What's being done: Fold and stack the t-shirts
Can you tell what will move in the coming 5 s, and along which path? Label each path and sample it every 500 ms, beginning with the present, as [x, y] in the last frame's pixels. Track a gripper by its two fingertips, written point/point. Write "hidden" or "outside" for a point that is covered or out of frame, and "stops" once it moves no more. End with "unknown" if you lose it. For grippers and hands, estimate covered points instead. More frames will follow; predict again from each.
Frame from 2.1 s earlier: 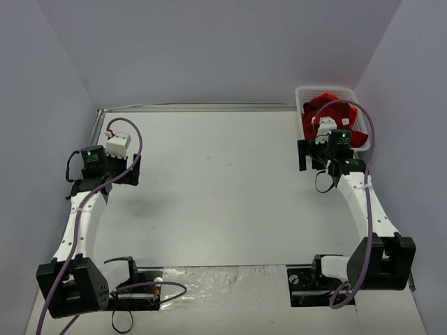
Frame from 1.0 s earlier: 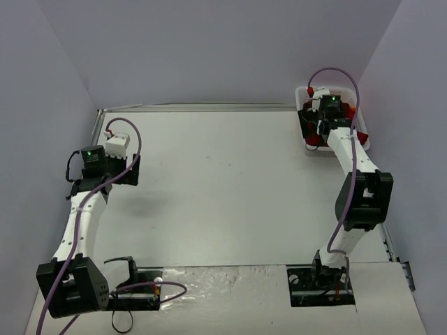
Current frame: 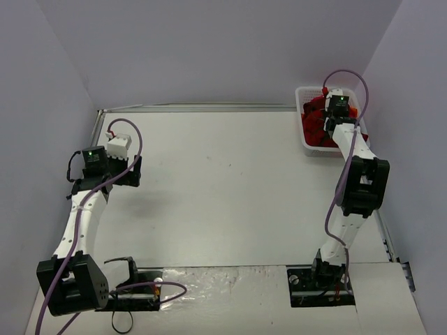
red t-shirt: [330, 124] [329, 124] [328, 122] [323, 125] [316, 137] [314, 139] [314, 139] [314, 139] [313, 138] [307, 124] [281, 124]
right gripper: [327, 131]/[332, 131] [330, 124]/[334, 124] [330, 110]/[334, 110] [302, 110]/[306, 108] [274, 141]/[288, 132] [293, 139]/[311, 134] [310, 140]/[323, 138] [321, 140]/[329, 139] [327, 134]/[331, 134] [317, 102]/[321, 101] [276, 110]/[280, 107]

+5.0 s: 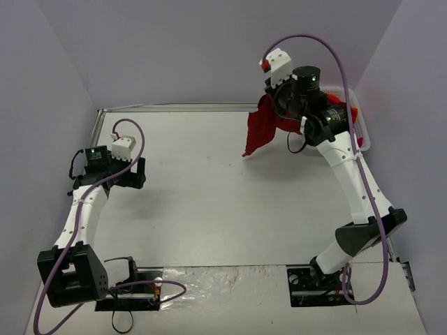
red t-shirt: [281, 124] [258, 162] [263, 164] [267, 161] [269, 161] [268, 160] [258, 164] [249, 167] [243, 166] [237, 167] [237, 167]
left gripper: [119, 157]/[142, 158] [119, 157]/[142, 158] [119, 157]/[143, 158] [119, 157]/[143, 158] [119, 157]/[143, 158] [119, 157]/[143, 158] [119, 157]/[143, 158] [119, 157]/[143, 158] [118, 157]/[142, 158] [125, 154]/[148, 157] [132, 149]/[155, 153]
right gripper: [276, 110]/[280, 107] [253, 148]/[270, 139] [284, 138]/[301, 133] [304, 138]/[318, 136] [311, 132]/[320, 131] [310, 126]/[314, 125] [271, 122]/[275, 120] [246, 140]/[250, 138] [224, 136]/[231, 131] [217, 148]/[229, 140] [230, 165]/[243, 155]

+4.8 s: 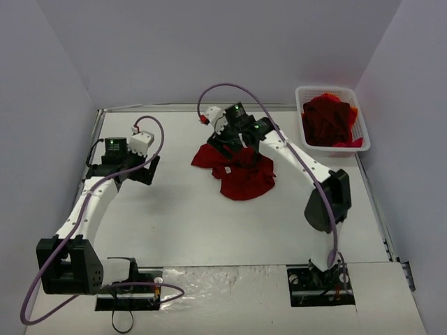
red t-shirt: [237, 167] [237, 167] [237, 167] [237, 167] [237, 167] [237, 167] [243, 169] [248, 172] [248, 172] [235, 175] [221, 178]
left gripper: [135, 151]/[158, 156] [127, 146]/[151, 149] [120, 143]/[143, 144] [119, 143]/[142, 143] [119, 143]/[142, 144] [137, 130]/[159, 132] [175, 121]/[195, 127] [221, 153]/[238, 157] [235, 169]/[242, 172] [205, 165]/[210, 167] [171, 159]/[174, 160]
right gripper: [228, 157]/[242, 148] [233, 176]/[246, 165] [233, 192]/[245, 180] [229, 201]/[239, 191] [234, 196]/[239, 192] [258, 194]/[261, 191] [286, 191]/[289, 189] [290, 193]/[294, 191] [290, 192]/[293, 190] [291, 185]/[294, 183] [292, 178]/[295, 175]

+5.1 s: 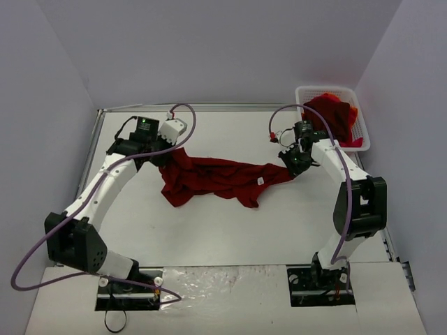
red t-shirt: [219, 179] [223, 190] [223, 190] [223, 190] [223, 190] [223, 190] [223, 190] [223, 190] [223, 190] [223, 189] [220, 185]
left gripper: [166, 158]/[170, 159] [166, 167]/[182, 178] [194, 179]/[204, 193] [201, 187]/[210, 200] [198, 192]/[206, 202] [199, 194]/[207, 205] [202, 195]/[210, 208] [201, 203]/[207, 215] [195, 205]/[200, 211] [192, 201]/[195, 204] [177, 187]/[181, 189]

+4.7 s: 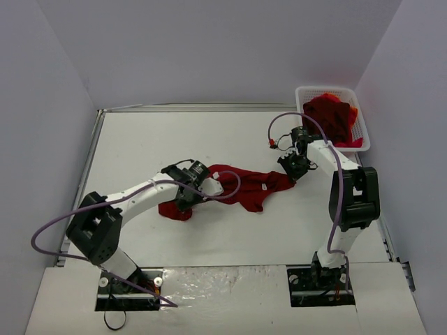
red t-shirt: [223, 189] [218, 183] [213, 178] [209, 174] [205, 178] [201, 182] [198, 185] [198, 185] [198, 182] [202, 167] [206, 152]
left gripper: [191, 199]/[194, 202] [171, 181]/[174, 183] [151, 163]/[155, 165] [135, 150]/[139, 151] [137, 155]/[140, 156] [139, 161]/[142, 162] [140, 165]/[144, 167] [141, 165]/[144, 167] [139, 162]/[142, 164] [129, 149]/[133, 150] [119, 136]/[123, 137]
right gripper: [292, 181]/[295, 179] [296, 172]/[301, 170] [300, 163]/[307, 160] [301, 157]/[310, 152] [289, 163]/[299, 158] [278, 170]/[288, 164] [267, 176]/[278, 169] [266, 176]/[274, 171] [268, 171]/[273, 167] [279, 148]/[284, 144] [290, 124]/[294, 122]

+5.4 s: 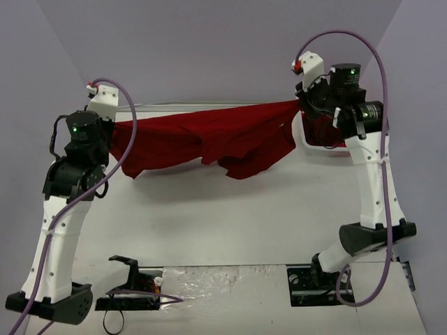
red t-shirt: [209, 139] [211, 163] [217, 184] [221, 191] stops
left gripper: [110, 124]/[115, 126] [125, 135]/[129, 137] [147, 158]/[151, 160] [164, 176]/[168, 178] [167, 177]/[171, 179] [170, 177]/[176, 180] [174, 170]/[187, 176] [178, 170]/[193, 177] [180, 175]/[193, 180] [181, 177]/[190, 181] [182, 179]/[186, 181]
right gripper: [300, 103]/[303, 102] [299, 114]/[303, 113] [295, 129]/[298, 128] [289, 140]/[292, 138] [287, 143]/[290, 141] [285, 145]/[288, 144] [285, 146]/[288, 144] [285, 146]/[288, 145] stops

